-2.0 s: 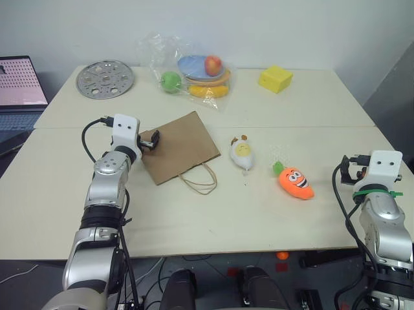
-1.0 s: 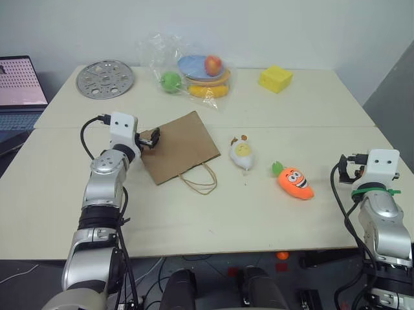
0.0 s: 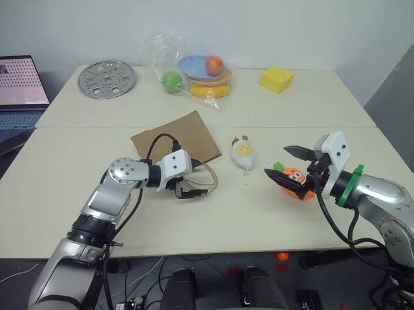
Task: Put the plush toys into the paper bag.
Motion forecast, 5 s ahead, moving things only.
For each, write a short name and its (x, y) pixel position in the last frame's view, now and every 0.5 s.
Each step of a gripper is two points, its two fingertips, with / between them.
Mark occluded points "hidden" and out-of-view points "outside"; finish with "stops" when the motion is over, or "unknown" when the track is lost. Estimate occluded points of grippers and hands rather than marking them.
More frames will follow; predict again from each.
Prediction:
brown paper bag: (177, 147) (176, 144) (177, 144) (181, 142) (179, 142) (178, 141) stops
orange carrot plush toy: (294, 181) (294, 181) (294, 181) (294, 181) (294, 181) (294, 181) (294, 181) (294, 181) (294, 181) (294, 181) (289, 174)
left gripper: (203, 163)/(208, 191) (205, 167)/(208, 178) (205, 156)/(206, 158) (206, 122)/(206, 125) (205, 118)/(205, 121) (198, 108)/(198, 110) (191, 97)/(192, 100) (190, 97)/(191, 99) (194, 100)/(195, 102) (198, 101)/(199, 104) (198, 102)/(199, 104)
right gripper: (264, 170)/(283, 148) (265, 164)/(287, 144) (257, 159)/(276, 142) (223, 146)/(230, 139) (192, 152)/(196, 146) (193, 154)/(197, 149) (195, 156)/(199, 152) (202, 144)/(206, 140) (248, 149)/(260, 140) (290, 184)/(310, 172) (296, 187)/(309, 178)

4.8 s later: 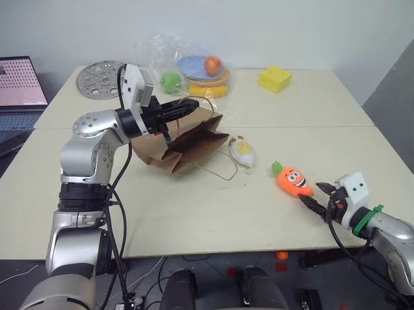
orange carrot plush toy: (294, 180) (282, 164) (250, 152) (206, 144) (186, 143) (187, 147) stops
white and yellow plush toy: (242, 152) (242, 152) hidden hidden (242, 152) hidden hidden (244, 150) (243, 146) (226, 141) (202, 136)
left gripper: (198, 102)/(199, 105) (197, 101)/(198, 104) (199, 101)/(200, 104) (204, 102)/(204, 104) (207, 102)/(208, 105) (211, 104)/(212, 107) (210, 104)/(211, 107) (209, 105)/(210, 107) (209, 105)/(209, 107) (210, 105)/(211, 107) (212, 105)/(213, 108)
right gripper: (298, 194)/(316, 183) (292, 175)/(300, 169) (262, 161)/(266, 157) (216, 152)/(220, 147) (192, 144)/(196, 139) (190, 148)/(206, 131) (218, 158)/(235, 146) (242, 162)/(254, 155) (249, 157)/(254, 152) (232, 150)/(236, 145) (206, 142)/(210, 137)

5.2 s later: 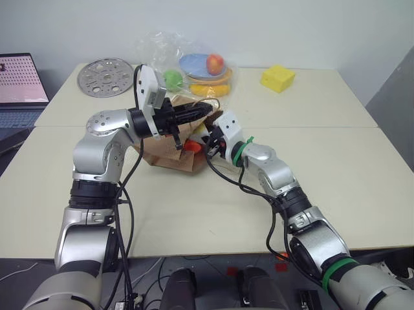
brown paper bag: (181, 136) (182, 141) (183, 140) (184, 140) (189, 139) (207, 135) (227, 135) (223, 150) (225, 147) (228, 146) (230, 145)
orange carrot plush toy: (188, 145) (186, 150) (188, 149) (188, 149) (194, 144) (204, 136) hidden (213, 142) hidden hidden hidden
white and yellow plush toy: (199, 133) (201, 139) (202, 139) (202, 140) (206, 134) (213, 125) hidden hidden hidden hidden hidden
left gripper: (212, 106)/(213, 108) (212, 106)/(213, 108) (213, 107)/(214, 109) (215, 108)/(216, 110) (223, 99)/(224, 102) (236, 75)/(237, 78) (234, 61)/(235, 65) (211, 96)/(217, 104) (187, 110)/(208, 135) (196, 128)/(211, 144) (206, 146)/(213, 153)
right gripper: (201, 138)/(206, 134) (200, 151)/(215, 135) (212, 157)/(230, 138) (214, 184)/(227, 167) (228, 166)/(232, 161) (245, 123)/(248, 120) (246, 96)/(250, 90) (226, 118)/(240, 103) (235, 129)/(257, 103) (243, 139)/(263, 114) (250, 149)/(269, 126)

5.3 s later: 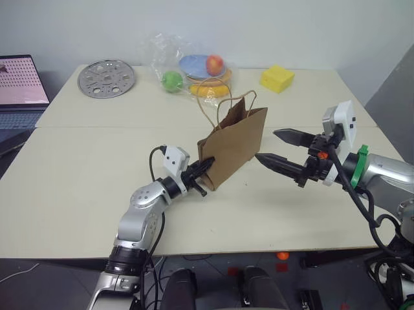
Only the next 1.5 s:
brown paper bag: (232, 144) (261, 149) (263, 161) (261, 161)
left gripper: (212, 157)/(215, 159) (232, 142)/(234, 145) (230, 156)/(232, 159) (195, 128)/(202, 150)
right gripper: (255, 155)/(272, 132) (299, 151)/(317, 123) (302, 172)/(321, 146) (324, 168)/(347, 152)

